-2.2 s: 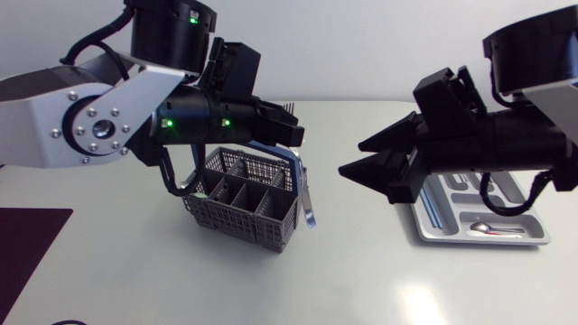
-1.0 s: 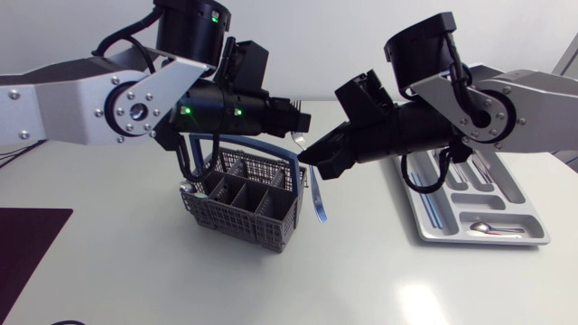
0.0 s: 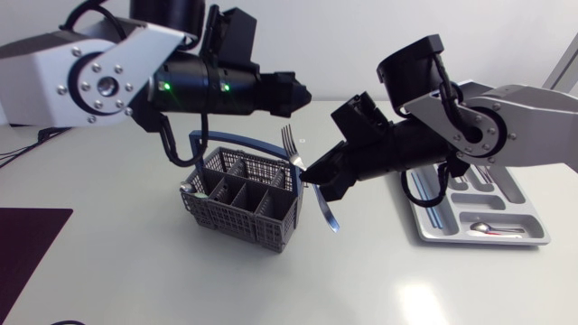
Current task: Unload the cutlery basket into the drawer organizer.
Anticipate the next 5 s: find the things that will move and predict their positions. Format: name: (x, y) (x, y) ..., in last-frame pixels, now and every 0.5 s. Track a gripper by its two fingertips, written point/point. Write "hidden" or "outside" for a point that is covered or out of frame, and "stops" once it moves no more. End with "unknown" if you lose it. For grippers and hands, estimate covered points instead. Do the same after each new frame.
metal fork: (310, 179) (400, 196) (467, 175) (485, 144) (465, 146) (459, 159) stops
robot's left gripper: (293, 94)/(314, 96) (231, 49)/(255, 51) (182, 77)/(206, 83) (166, 100)/(191, 110) (155, 129)/(181, 142) (155, 136)/(180, 149) (141, 138)/(167, 155) (170, 169)/(187, 200) (190, 168)/(194, 204) (196, 174)/(195, 203) (199, 172)/(198, 197)
robot's right gripper: (300, 179)/(301, 178) (386, 194)/(387, 193) (454, 176)/(455, 175) (474, 142)/(475, 142) (457, 145)/(458, 145) (456, 160)/(457, 160) (455, 159)/(471, 158) (416, 166)/(434, 154) (368, 206)/(384, 178) (349, 220)/(364, 188) (346, 223)/(361, 190)

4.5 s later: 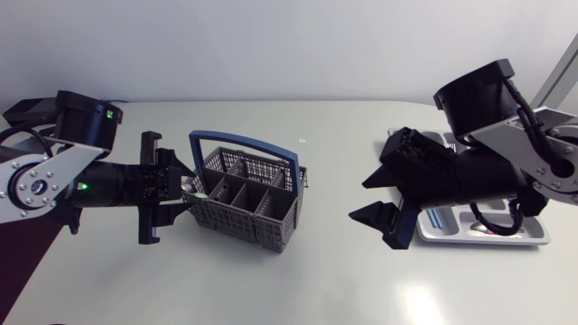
green plastic spoon: (209, 204) (209, 203) (209, 199) (210, 192) (203, 172) (216, 167) (255, 180) (278, 184) (302, 188) stops
robot's left gripper: (196, 174)/(195, 203) (199, 172)/(198, 197) (205, 173)/(203, 194) (209, 180)/(208, 184) (206, 163)/(206, 164) (183, 127)/(183, 128) (241, 162)/(241, 162) (268, 169)/(268, 169) (280, 166)/(280, 166) (278, 165)/(279, 165) (271, 125)/(290, 129)
robot's right gripper: (349, 220)/(364, 188) (346, 223)/(361, 190) (343, 229)/(357, 196) (343, 232)/(357, 199) (345, 233)/(360, 199) (350, 234)/(367, 194) (317, 235)/(337, 191) (285, 215)/(298, 191) (280, 182)/(288, 171) (287, 179)/(289, 176) (290, 186)/(291, 183)

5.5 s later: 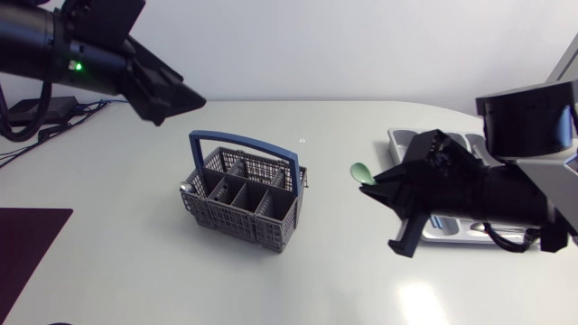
green plastic spoon: (378, 190) (441, 207) (492, 212) (502, 226) (494, 226) stops
metal teaspoon: (198, 200) (198, 200) (198, 200) (198, 200) (198, 200) (205, 202) (215, 205) (239, 209) (246, 207) stops
grey cutlery basket with blue handle: (245, 194) (245, 194) (245, 194) (245, 194) (245, 194) (252, 194) (261, 194) (282, 190) (289, 186) stops
robot's left gripper: (182, 81)/(205, 106) (161, 127)/(173, 160) (159, 137)/(166, 171) (160, 147)/(166, 180) (147, 158)/(157, 185) (171, 169)/(181, 191) (191, 176)/(200, 199) (221, 187)/(229, 212) (228, 184)/(238, 209) (216, 174)/(228, 199) (194, 176)/(209, 205)
robot's right gripper: (361, 191)/(362, 189) (428, 208)/(429, 206) (471, 216)/(471, 215) (479, 230)/(479, 230) (482, 208)/(488, 187) (354, 217)/(363, 190) (314, 225)/(324, 201) (337, 207)/(350, 187) (342, 203)/(356, 184) (350, 197)/(365, 175) (297, 193)/(315, 166)

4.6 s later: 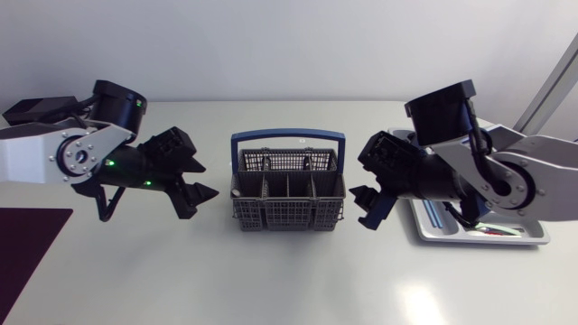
robot's left gripper: (206, 169)/(219, 195) (191, 180)/(206, 208) (185, 191)/(200, 219) (181, 187)/(198, 216) (187, 196)/(202, 226) (189, 197)/(204, 227) (190, 198)/(204, 228) stops
robot's right gripper: (350, 195)/(365, 171) (285, 194)/(302, 167) (242, 208)/(257, 183) (235, 194)/(246, 179) (229, 197)/(240, 183) (232, 203)/(241, 189) (233, 201)/(242, 188) (233, 199)/(243, 186) (234, 193)/(244, 180) stops

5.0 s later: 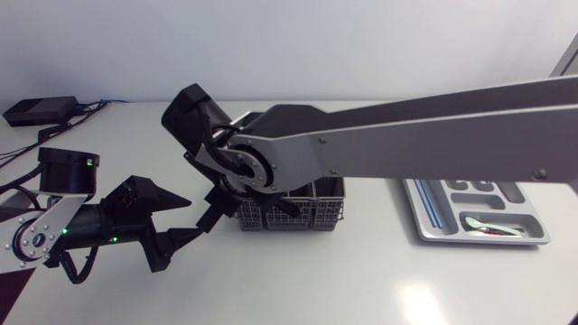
grey cutlery basket with blue handle: (288, 184) (288, 184) (288, 184) (290, 185) (290, 185) (286, 188) (276, 194) (272, 197) (272, 197) hidden (272, 197)
robot's left gripper: (192, 202)/(206, 232) (192, 201)/(206, 231) (192, 201)/(206, 231) (192, 201)/(206, 231) (193, 202)/(207, 232) (194, 202)/(208, 232) (193, 201)/(207, 232) (193, 202)/(207, 233) (192, 203)/(206, 236) (202, 192)/(213, 231) (213, 219)/(215, 250)
robot's right gripper: (229, 195)/(240, 182) (233, 192)/(244, 180) (238, 192)/(248, 180) (247, 195)/(255, 184) (255, 192)/(259, 187) (254, 188)/(255, 188) (235, 194)/(235, 193) (232, 192)/(232, 192) (238, 171)/(238, 171) (239, 182)/(239, 182) (235, 203)/(235, 203)

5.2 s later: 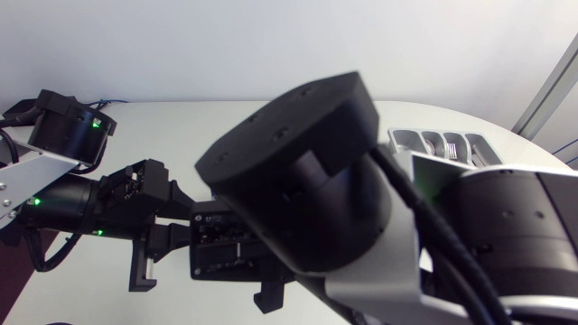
metal teaspoon: hidden hidden hidden (211, 115) (216, 102) (218, 99) (225, 100) (252, 101) (355, 110) (454, 156) (500, 198)
robot's left gripper: (215, 221)/(216, 238) (214, 234)/(214, 235) (217, 175)/(217, 175) (220, 139)/(220, 139) (230, 128)/(230, 128) (232, 125)/(232, 125) (231, 121)/(233, 122) (203, 106)/(225, 114) (176, 120)/(200, 133) (172, 132)/(196, 148) (177, 152)/(200, 172)
robot's right gripper: (235, 199)/(235, 199) (233, 198)/(233, 196) (252, 156)/(268, 122) (218, 135)/(242, 115) (209, 110)/(229, 103) (206, 100)/(217, 97) (206, 99)/(207, 99) (239, 101)/(240, 101) (352, 115)/(352, 115) (450, 161)/(450, 161) (494, 208)/(494, 208)

